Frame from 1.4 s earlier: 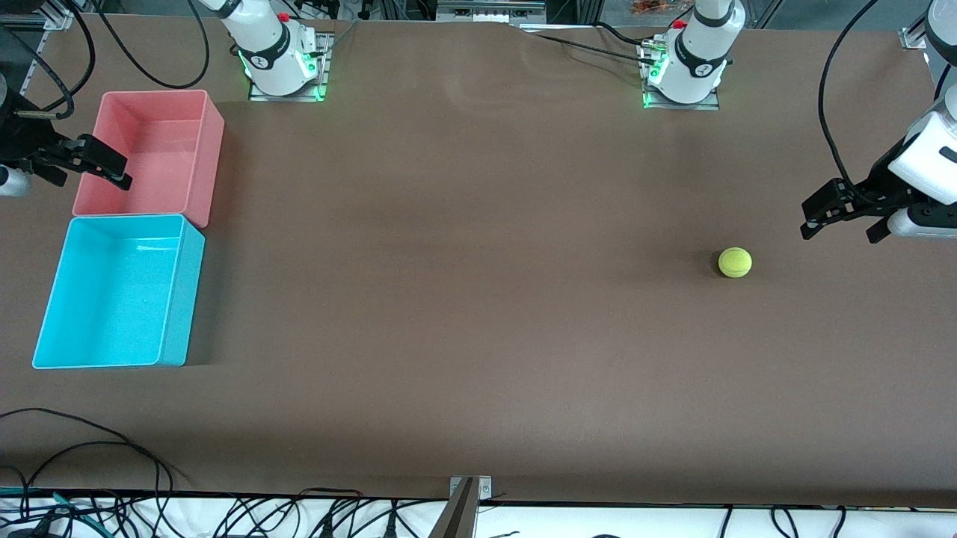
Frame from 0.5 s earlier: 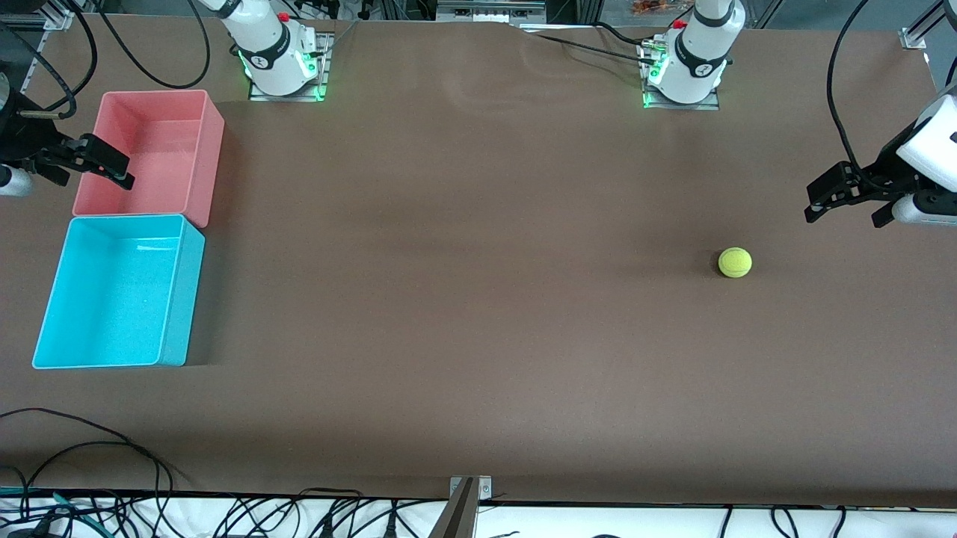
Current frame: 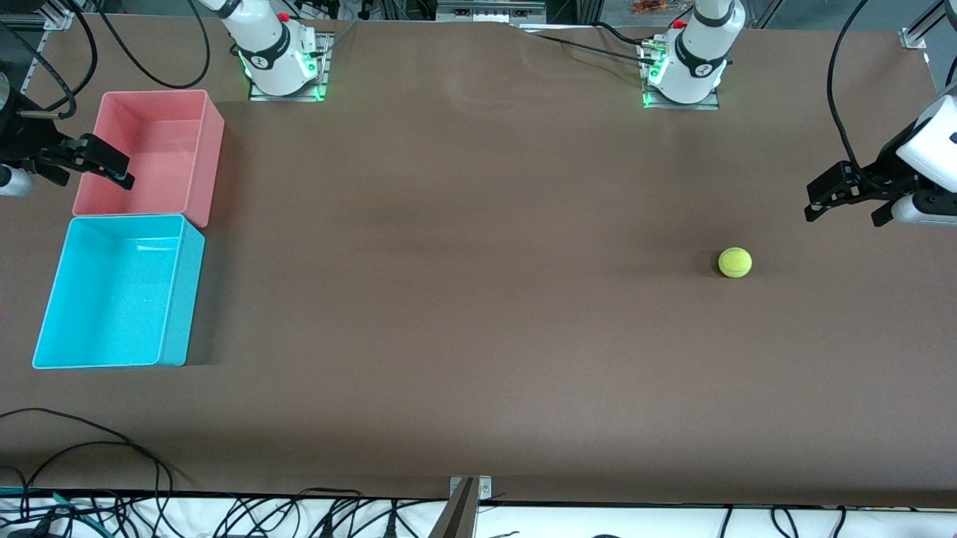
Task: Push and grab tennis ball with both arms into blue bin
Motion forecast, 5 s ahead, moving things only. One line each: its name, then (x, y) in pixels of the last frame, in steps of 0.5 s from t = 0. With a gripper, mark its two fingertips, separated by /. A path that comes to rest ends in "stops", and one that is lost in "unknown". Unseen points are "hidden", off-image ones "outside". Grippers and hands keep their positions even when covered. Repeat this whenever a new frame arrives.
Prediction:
robot's left gripper: (810, 215)/(872, 220) (810, 215)/(872, 220) (811, 216)/(873, 221) (811, 217)/(873, 221) (811, 217)/(872, 222) (811, 217)/(873, 222) (812, 217)/(874, 222) (834, 223)/(895, 224) (877, 248)/(928, 242) (914, 253)/(922, 249) (900, 242)/(901, 241)

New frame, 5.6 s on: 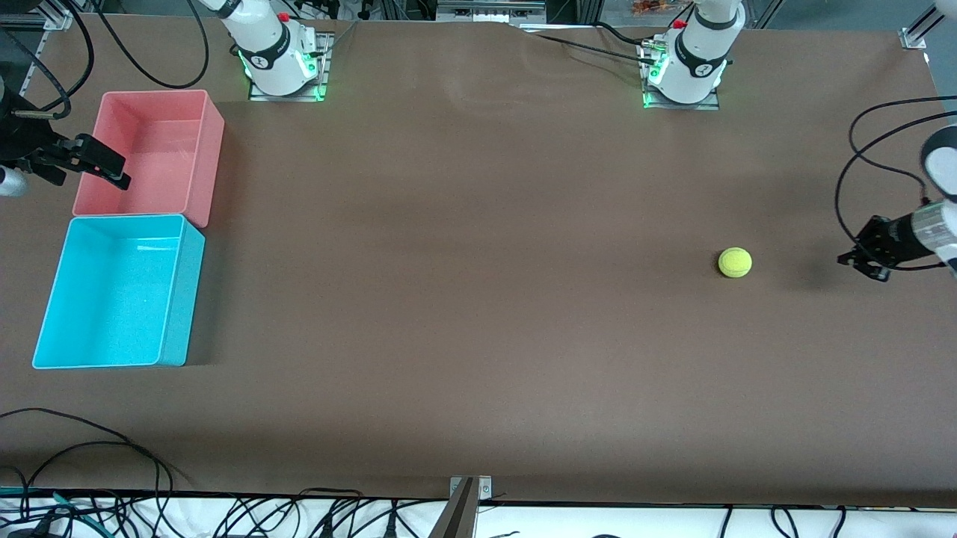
yellow tennis ball: (734, 263) (734, 263) (734, 263) (734, 263) (734, 263) (656, 262) (557, 261) (469, 258) (409, 250) (350, 242) (304, 233)
robot's left gripper: (842, 262)/(842, 261) (799, 262)/(799, 262) (779, 269)/(779, 269) (792, 265)/(792, 265) (775, 263)/(775, 263) (676, 263)/(676, 262) (674, 252)/(674, 251) (693, 257)/(693, 257) (723, 276)/(723, 276) (735, 285)/(736, 280) (727, 292)/(746, 265)
robot's right gripper: (65, 180)/(125, 184) (65, 180)/(124, 184) (65, 180)/(125, 184) (65, 180)/(125, 184) (66, 180)/(125, 184) (66, 180)/(125, 184) (66, 180)/(126, 184) (76, 186)/(135, 189) (128, 204)/(185, 202) (208, 224)/(258, 217) (241, 231)/(284, 226)

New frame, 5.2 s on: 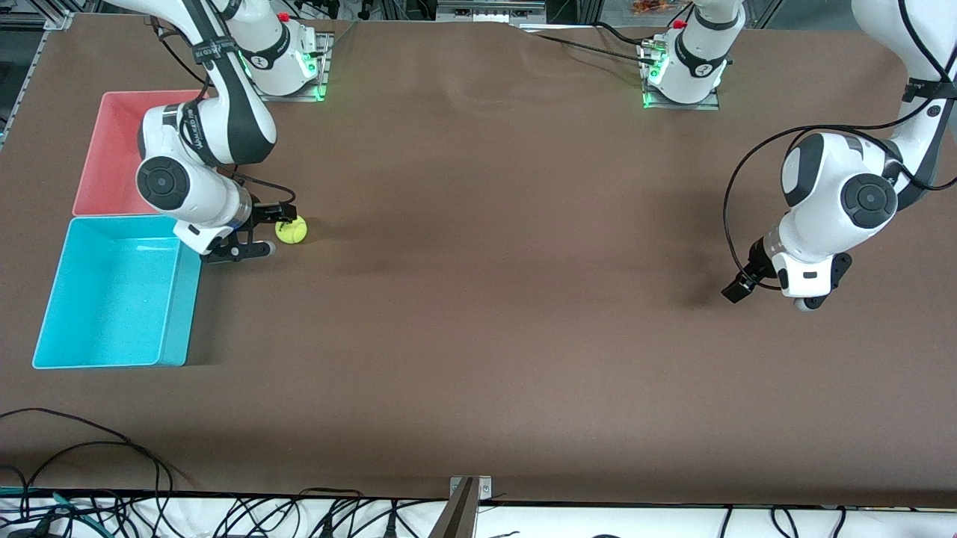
yellow tennis ball: (292, 229) (272, 223) (267, 218) (266, 217) (257, 223) (218, 236) (158, 238) (158, 234) (163, 237) (175, 244) (176, 244)
robot's left gripper: (725, 293)/(750, 263) (737, 293)/(773, 272) (761, 267)/(809, 259) (776, 247)/(832, 250) (791, 221)/(853, 236) (802, 211)/(866, 227) (800, 210)/(863, 225) (781, 204)/(842, 220) (789, 205)/(850, 221) stops
robot's right gripper: (246, 224)/(287, 219) (249, 218)/(288, 214) (243, 225)/(281, 222) (246, 217)/(282, 214) (251, 224)/(277, 221) (208, 239)/(238, 236) (136, 239)/(164, 232) (156, 237)/(177, 228) (152, 239)/(178, 229) (144, 245)/(176, 233) (121, 252)/(155, 239)

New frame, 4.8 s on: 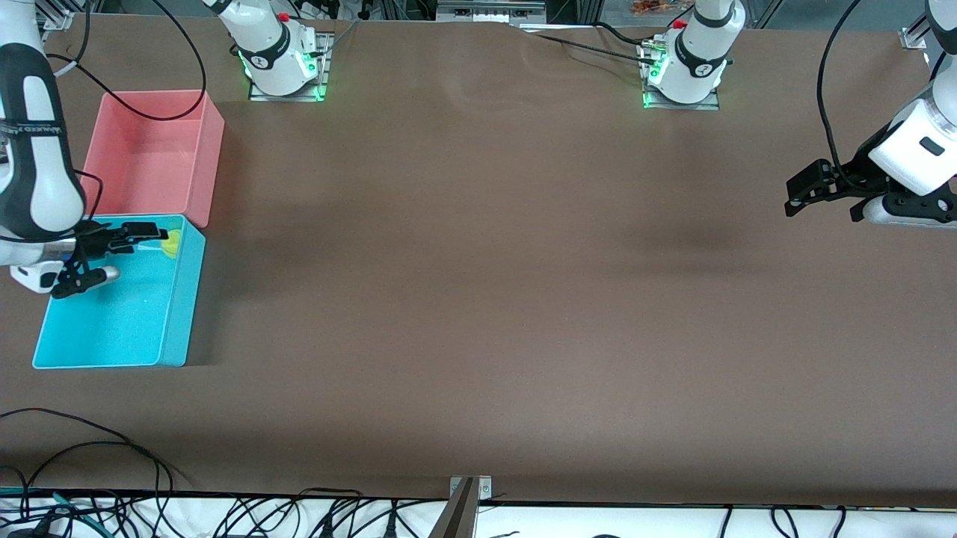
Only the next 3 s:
robot's right gripper: (132, 249)/(164, 236) (114, 257)/(155, 246) (110, 270)/(159, 261) (80, 263)/(136, 262) (66, 256)/(124, 257) (80, 216)/(137, 218) (89, 201)/(145, 202)

